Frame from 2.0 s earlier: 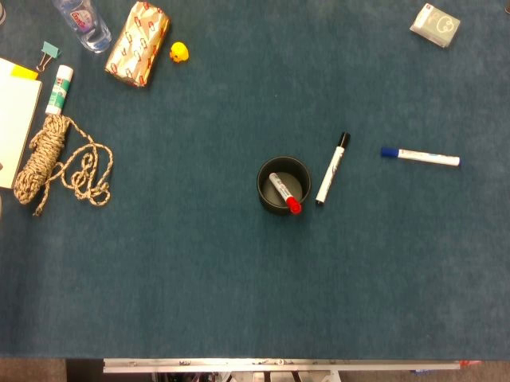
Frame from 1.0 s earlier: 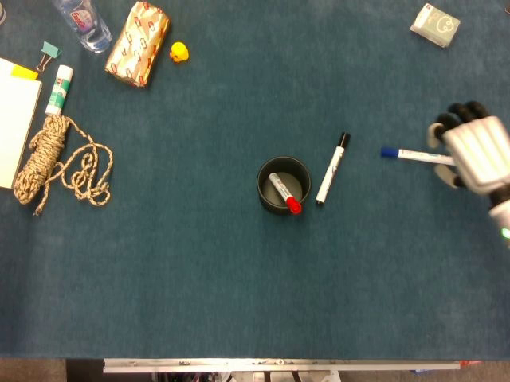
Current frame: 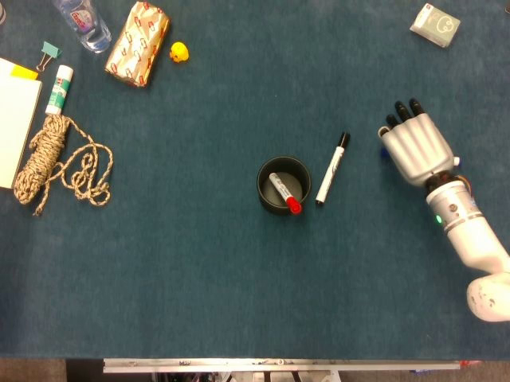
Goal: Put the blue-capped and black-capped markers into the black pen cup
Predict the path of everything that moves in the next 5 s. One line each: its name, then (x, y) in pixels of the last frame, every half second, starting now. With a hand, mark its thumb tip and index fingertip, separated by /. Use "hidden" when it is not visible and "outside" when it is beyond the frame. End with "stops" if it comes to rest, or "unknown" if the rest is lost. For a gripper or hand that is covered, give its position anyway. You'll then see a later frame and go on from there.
blue-capped marker: (421, 157) (421, 157) (409, 151) (384, 141) (317, 155) (278, 176) (281, 184) (288, 189) (292, 192) stops
five-fingered robot hand: (398, 162)/(388, 145) (394, 162)/(385, 146) (386, 161)/(379, 150) (364, 155)/(360, 143) (311, 166)/(306, 154) (275, 183)/(269, 171) (287, 198)/(257, 134) (321, 185)/(291, 125) (356, 171)/(333, 144) (349, 173)/(330, 159) (339, 170)/(325, 160)

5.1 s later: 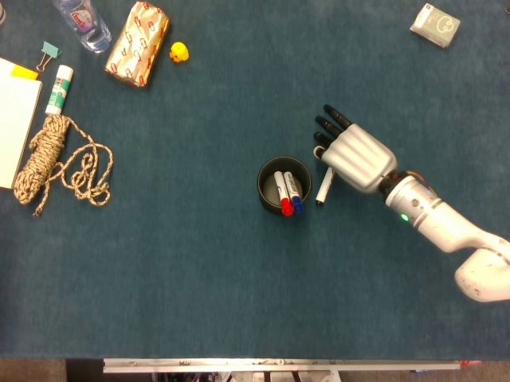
black-capped marker: (332, 169) (338, 166) (359, 159) (409, 143) (406, 143) (406, 143) (406, 143) (396, 137) (344, 146) (309, 162) (278, 184)
five-fingered robot hand: (337, 169)/(324, 160) (342, 166)/(332, 158) (363, 159)/(353, 150) (411, 148)/(399, 134) (395, 163)/(374, 146) (396, 168)/(377, 160) (395, 167)/(382, 160) (381, 163)/(374, 153) (339, 165)/(337, 153) (308, 178)/(305, 165) (280, 194)/(277, 181)

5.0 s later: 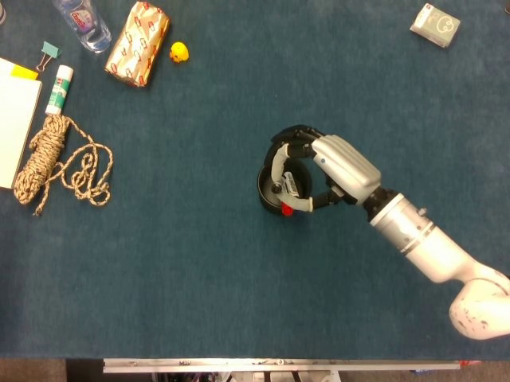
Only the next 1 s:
black-capped marker: (278, 184) (268, 189) (268, 189)
five-fingered robot hand: (280, 194)/(277, 181) (305, 181)/(283, 115) (451, 157)/(442, 99)

